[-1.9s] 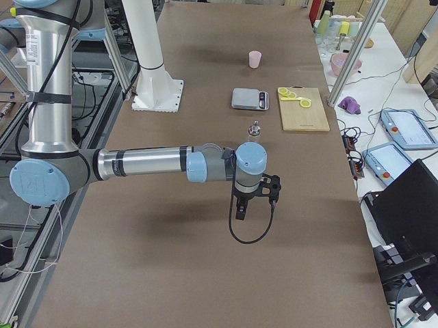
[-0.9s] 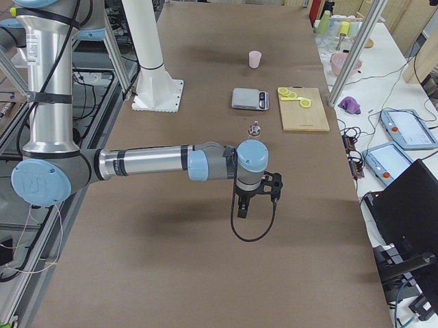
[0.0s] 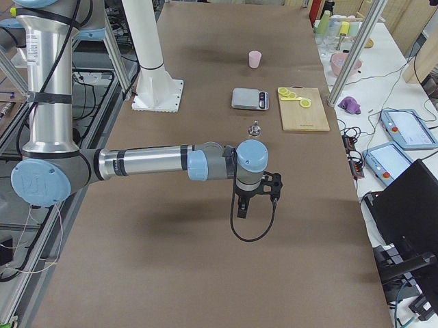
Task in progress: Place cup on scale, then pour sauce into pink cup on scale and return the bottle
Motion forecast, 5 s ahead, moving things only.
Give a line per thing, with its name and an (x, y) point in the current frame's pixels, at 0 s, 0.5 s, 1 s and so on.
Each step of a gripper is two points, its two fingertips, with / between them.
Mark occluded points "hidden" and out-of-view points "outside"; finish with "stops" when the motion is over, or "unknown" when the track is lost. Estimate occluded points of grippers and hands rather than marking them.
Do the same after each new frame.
robot's left gripper: outside/(242, 2) outside/(242, 2) outside/(243, 2) outside outside (256, 14)/(259, 19) (251, 33)/(255, 40) (253, 41)/(256, 49) (251, 48)/(254, 55) (250, 51)/(253, 58) (252, 54)/(254, 58)

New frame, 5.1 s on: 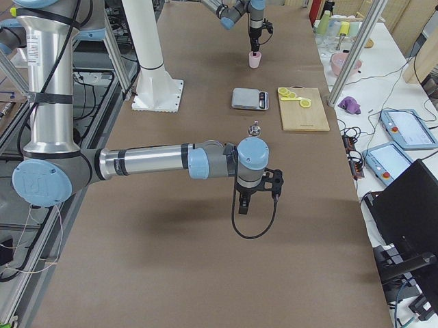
pink cup: (255, 59) (256, 58) (258, 54) (261, 47) (263, 63) (253, 78) (249, 83) (248, 86) stops
robot's left gripper: (252, 55)/(254, 59) (254, 58)/(254, 59) (256, 48)/(256, 48) (260, 46)/(260, 46) (260, 60)/(260, 61) (250, 76)/(251, 76) (246, 83)/(246, 84) (246, 86)/(247, 86) (246, 85)/(248, 88) (245, 74)/(251, 82) (243, 58)/(248, 66)
robot's right gripper: (246, 186)/(243, 209) (246, 186)/(243, 209) (246, 186)/(243, 209) (246, 186)/(243, 209) (246, 186)/(243, 209) (246, 186)/(243, 209) (246, 186)/(243, 209) (246, 186)/(243, 209) (246, 186)/(243, 209) (247, 181)/(245, 203) (251, 167)/(251, 190)

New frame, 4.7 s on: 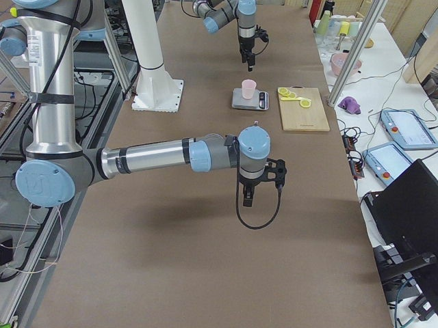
robot's left gripper: (244, 66)/(250, 74) (243, 53)/(248, 61) (245, 49)/(249, 57) stops
robot's right gripper: (249, 178)/(248, 201) (250, 151)/(252, 172) (240, 119)/(244, 136) (233, 114)/(236, 130) (229, 120)/(232, 135) (231, 130)/(235, 144) (236, 133)/(239, 146) (240, 133)/(242, 147) (242, 134)/(244, 147) (243, 137)/(245, 150) (246, 138)/(248, 151)

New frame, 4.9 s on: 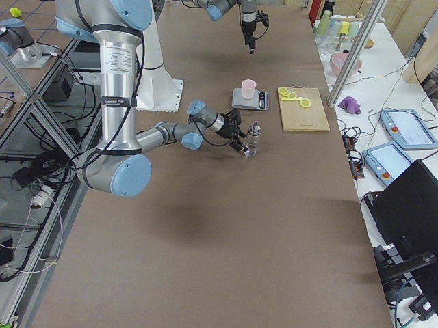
clear glass sauce bottle with metal spout: (253, 141) (253, 141) (253, 141) (253, 141) (253, 141) (253, 140) (253, 140) (256, 135) (259, 127) (261, 122) (261, 114)
robot's left gripper: (247, 48)/(251, 56) (247, 48)/(251, 56) (247, 48)/(251, 57) (247, 48)/(251, 57) (247, 48)/(251, 57) (247, 48)/(251, 57) (247, 48)/(251, 57) (247, 48)/(251, 57) (247, 48)/(251, 56) (250, 45)/(254, 53) (255, 37)/(259, 45)
robot's right gripper: (245, 138)/(247, 151) (246, 138)/(248, 151) (247, 139)/(249, 151) (250, 141)/(252, 153) (252, 140)/(254, 152) (253, 140)/(255, 151) (254, 140)/(256, 150) (255, 140)/(257, 149) (260, 129)/(262, 137) (266, 127)/(270, 134) (269, 121)/(274, 124)

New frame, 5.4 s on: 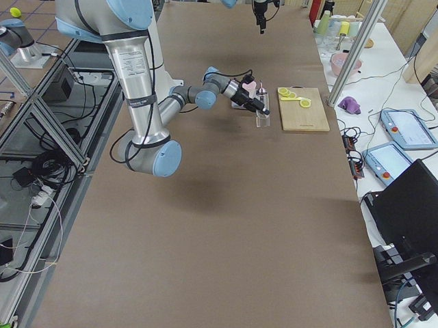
clear glass sauce bottle with metal spout: (262, 107) (260, 104) (257, 101) (256, 99) (257, 99) stops
robot's left gripper: (258, 28)/(261, 37) (259, 19)/(262, 27) stops
robot's right gripper: (264, 116)/(269, 115) (259, 111)/(264, 106) (258, 108)/(262, 101) (259, 106)/(263, 98) (262, 105)/(264, 97) (264, 105)/(266, 96) stops

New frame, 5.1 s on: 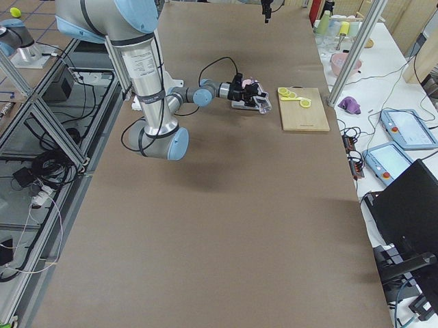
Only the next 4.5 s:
clear glass sauce bottle with metal spout: (261, 99) (261, 100) (261, 103) (265, 117) (268, 131) (272, 147) (272, 157) (270, 162) stops
robot's right gripper: (265, 104)/(266, 97) (262, 104)/(264, 102) (265, 109)/(267, 111) (271, 121)/(272, 126) (271, 134)/(272, 142) (275, 150)/(276, 160) (274, 159)/(275, 170) (271, 164)/(272, 174) stops

